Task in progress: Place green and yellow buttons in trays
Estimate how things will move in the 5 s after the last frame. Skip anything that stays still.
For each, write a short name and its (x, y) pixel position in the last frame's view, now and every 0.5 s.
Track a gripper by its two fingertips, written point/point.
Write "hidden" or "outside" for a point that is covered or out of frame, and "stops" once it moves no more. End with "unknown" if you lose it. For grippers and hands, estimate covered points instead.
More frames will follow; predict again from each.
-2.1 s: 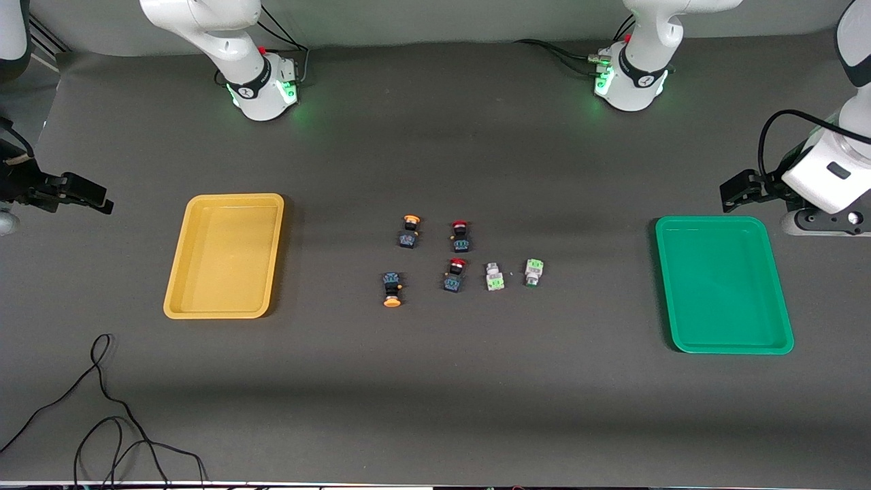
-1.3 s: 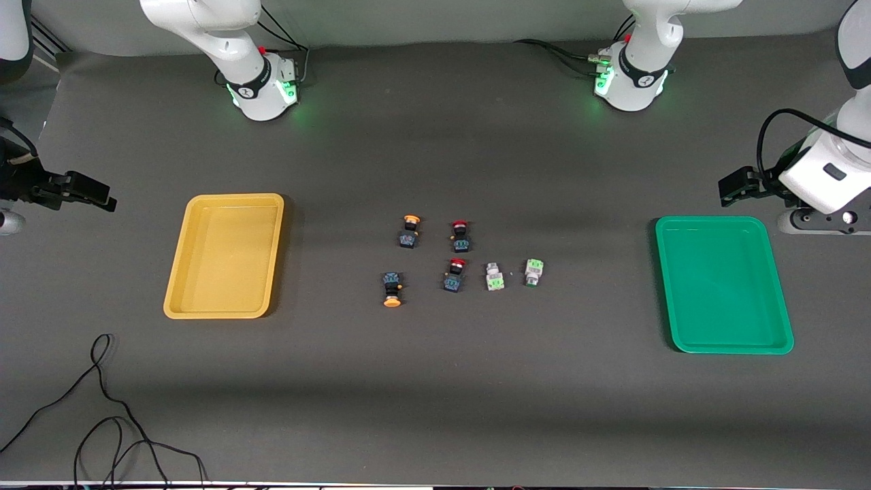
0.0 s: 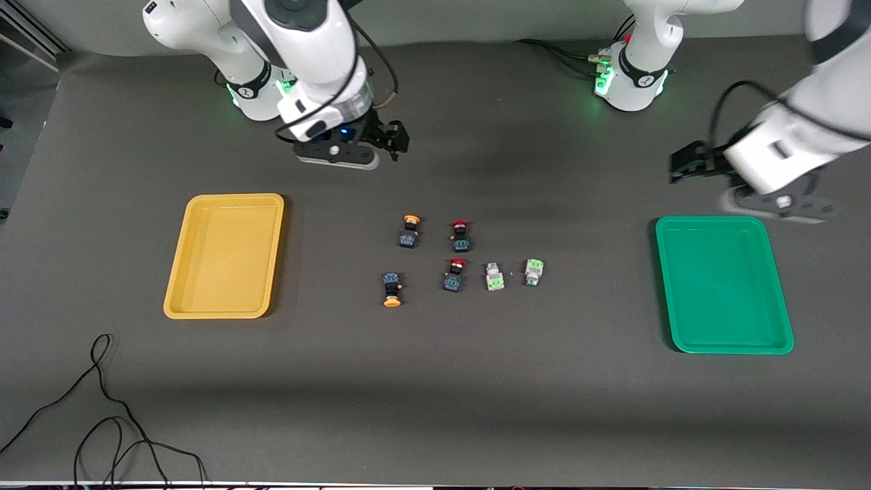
yellow-capped black button: (410, 230) (410, 230) (410, 230) hidden hidden hidden (290, 233) (253, 236) (187, 242) (194, 249) (204, 254)
green and white button: (533, 272) (533, 272) (533, 272) hidden hidden hidden (584, 238) (650, 244) (766, 255) (753, 264) (745, 267)
robot's left gripper: (677, 179)/(731, 186) (596, 224)/(644, 233) (554, 253)/(595, 261) (527, 265)/(562, 274) (518, 268)/(550, 275) (524, 271)/(540, 275) (549, 250)/(567, 249) (690, 234)/(713, 231) (764, 247)/(785, 246) (729, 257)/(747, 257) (732, 267)/(749, 268)
robot's right gripper: (348, 152)/(393, 158) (370, 191)/(408, 197) (383, 219)/(417, 225) (390, 230)/(423, 235) (397, 236)/(417, 239) (397, 239)/(412, 242) (345, 232)/(362, 234) (203, 245)/(222, 244) (174, 251)/(190, 249) (191, 256)/(205, 254) (179, 267)/(212, 261)

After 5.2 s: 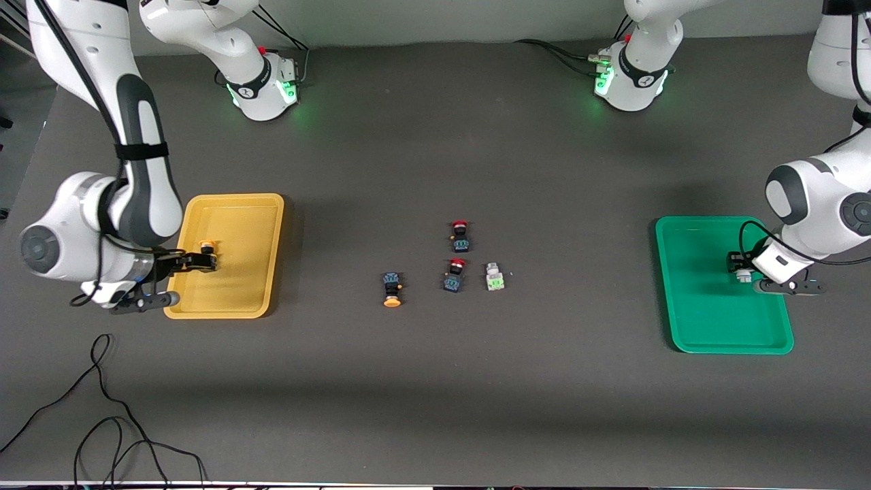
yellow-capped black button: (392, 289) (392, 289) (392, 289) (392, 289) (389, 291) (376, 289) (309, 276) (240, 262) (243, 255) stops
robot's left gripper: (732, 269)/(749, 270) (728, 271)/(756, 272) (750, 246)/(792, 248) (725, 219)/(772, 217) (596, 242)/(640, 235) (518, 267)/(557, 257) (486, 279)/(521, 270) (480, 285)/(512, 276) (485, 285)/(508, 280) (487, 285)/(501, 280) (498, 280)/(514, 275)
robot's right gripper: (173, 272)/(208, 266) (224, 277)/(264, 274) (341, 271)/(380, 269) (370, 291)/(405, 292) (379, 295)/(398, 295) (369, 295)/(381, 296) (315, 276)/(329, 276) (222, 266)/(235, 264) (210, 257)/(222, 256) (240, 259)/(253, 256) (219, 268)/(252, 261)

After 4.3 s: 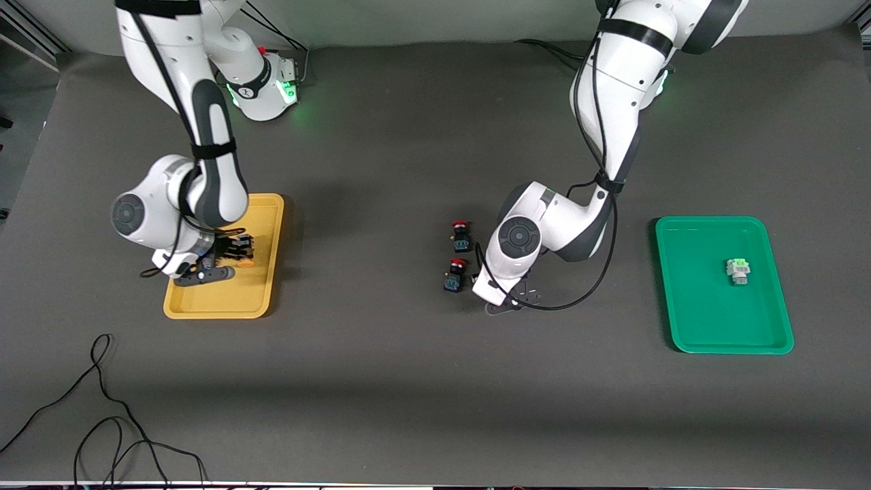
green and white button: hidden hidden (525, 263) (649, 237) (747, 235) (750, 246) (724, 257) (707, 265) (701, 268) stops
robot's left gripper: (488, 285)/(503, 281) (491, 284)/(506, 280) (533, 265)/(550, 259) (642, 238)/(663, 234) (751, 239)/(774, 240) (731, 261)/(750, 263) (702, 269)/(719, 271) (699, 269)/(716, 271) (694, 266)/(732, 270) (736, 239)/(782, 242) (799, 195)/(859, 198)
robot's right gripper: (238, 257)/(249, 255) (231, 265)/(257, 260) (187, 271)/(224, 263) (154, 259)/(195, 250) (129, 250)/(176, 240) (118, 235)/(168, 229) (87, 217)/(135, 211) (66, 203)/(116, 199) stops

